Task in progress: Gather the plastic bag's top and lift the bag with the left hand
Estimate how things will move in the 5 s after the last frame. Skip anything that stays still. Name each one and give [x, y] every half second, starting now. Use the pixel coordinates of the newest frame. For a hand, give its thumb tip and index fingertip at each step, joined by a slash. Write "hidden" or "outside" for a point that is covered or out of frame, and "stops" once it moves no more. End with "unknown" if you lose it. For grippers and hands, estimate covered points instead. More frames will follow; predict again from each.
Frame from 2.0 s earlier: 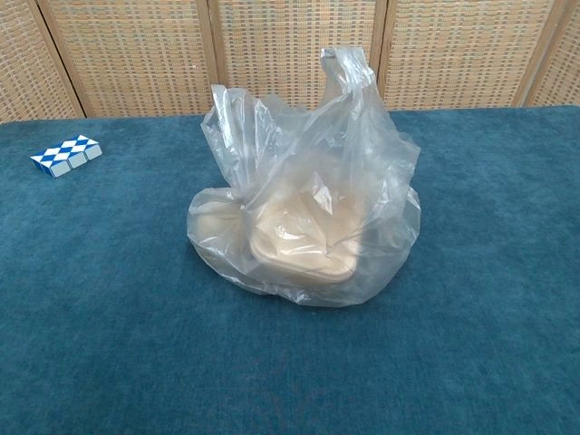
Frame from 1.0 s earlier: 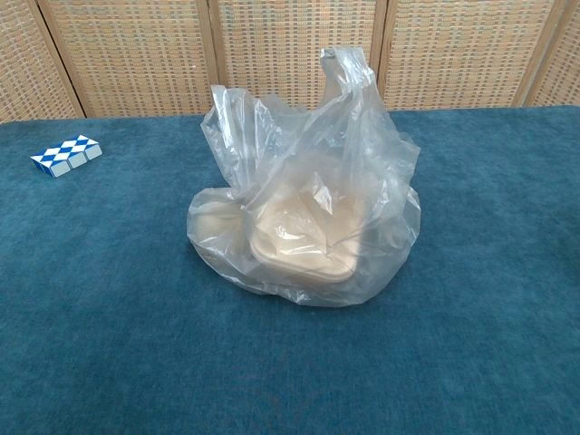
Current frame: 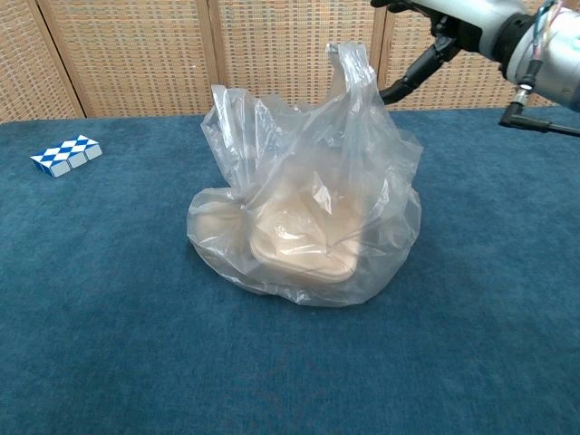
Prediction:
translucent plastic bag: [309, 193] [307, 189] [307, 178] [307, 169] [316, 162] [318, 161] [319, 159] [319, 157] [317, 160] [318, 160] [317, 155]
left robot hand: outside outside outside outside outside [74, 70]/[88, 12] [128, 56]/[154, 37] [181, 61]/[195, 64] [216, 34]/[236, 54] [221, 10]/[263, 45] [200, 0]/[277, 18]
right robot hand: [357, 102]/[372, 3] [285, 74]/[295, 0] [261, 22]/[272, 0] outside outside outside outside outside outside outside outside

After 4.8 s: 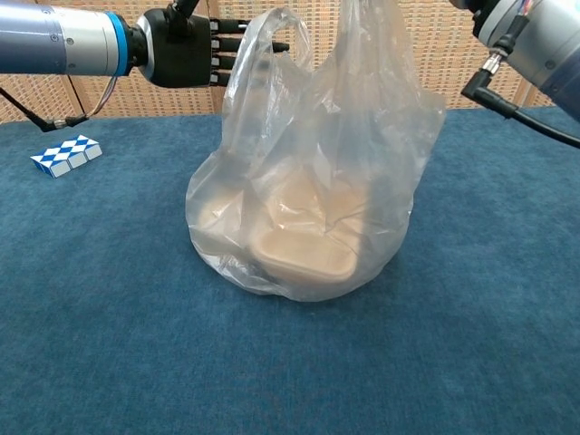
translucent plastic bag: [317, 158] [317, 151] [316, 149] [305, 146] [308, 147] [310, 148] [316, 150] [319, 156] [322, 158] [327, 160] [329, 159]
left robot hand: [207, 0]/[279, 27] [189, 0]/[273, 5] [168, 0]/[239, 7] [137, 30]/[179, 55] [117, 7]/[188, 48] [107, 0]/[224, 26] [123, 0]/[265, 7] [141, 0]/[286, 23] [159, 0]/[304, 42] [177, 0]/[327, 45] [209, 0]/[343, 23]

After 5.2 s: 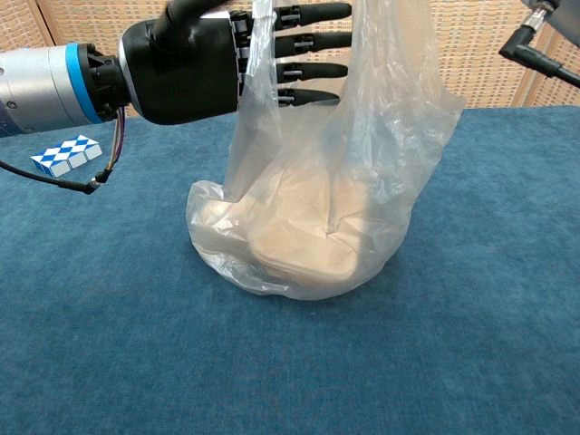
translucent plastic bag: [329, 159] [330, 160] [333, 160] [336, 162] [337, 165] [338, 166] [335, 162] [323, 157] [313, 151] [306, 146] [308, 142]
left robot hand: [231, 0]/[351, 10] [290, 73]/[373, 14] [328, 72]/[403, 4] [354, 78]/[426, 7] [361, 95]/[436, 22] [366, 85]/[443, 11] [388, 71]/[453, 0] [385, 74]/[438, 5] [377, 79]/[424, 13] [381, 76]/[417, 13] [379, 58]/[413, 0]

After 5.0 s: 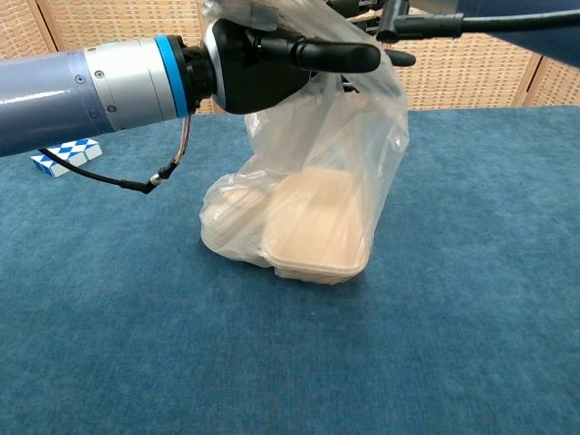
translucent plastic bag: [308, 142] [320, 135] [315, 138] [314, 139] [315, 138] [316, 136] [317, 136] [319, 133] [319, 129] [324, 122] [333, 112]
beige rectangular food container: [316, 226] [327, 218] [327, 220] [327, 220] [328, 220] stops
beige round bowl: [240, 222] [246, 226] stops
left robot hand: [379, 58]/[413, 0] [390, 13]/[426, 0] [379, 28]/[416, 0] [370, 34]/[408, 0] [368, 27]/[403, 0] [366, 14]/[398, 0] [368, 9]/[397, 0] [365, 2]/[393, 0] [359, 0]/[390, 0] [349, 0]/[385, 0] outside

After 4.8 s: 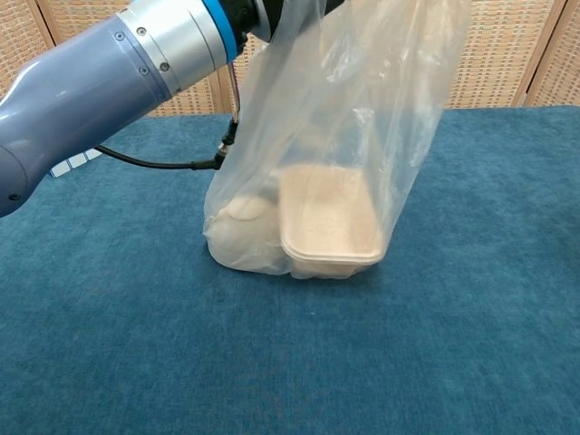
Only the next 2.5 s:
translucent plastic bag: [332, 116] [335, 107] [334, 99] [309, 102] [282, 95] [237, 96]
beige rectangular food container: [330, 220] [332, 212] [335, 202] [334, 205] [325, 199] [285, 191]
beige round bowl: [246, 231] [252, 227] [259, 225] [260, 232] [257, 231] [208, 243]

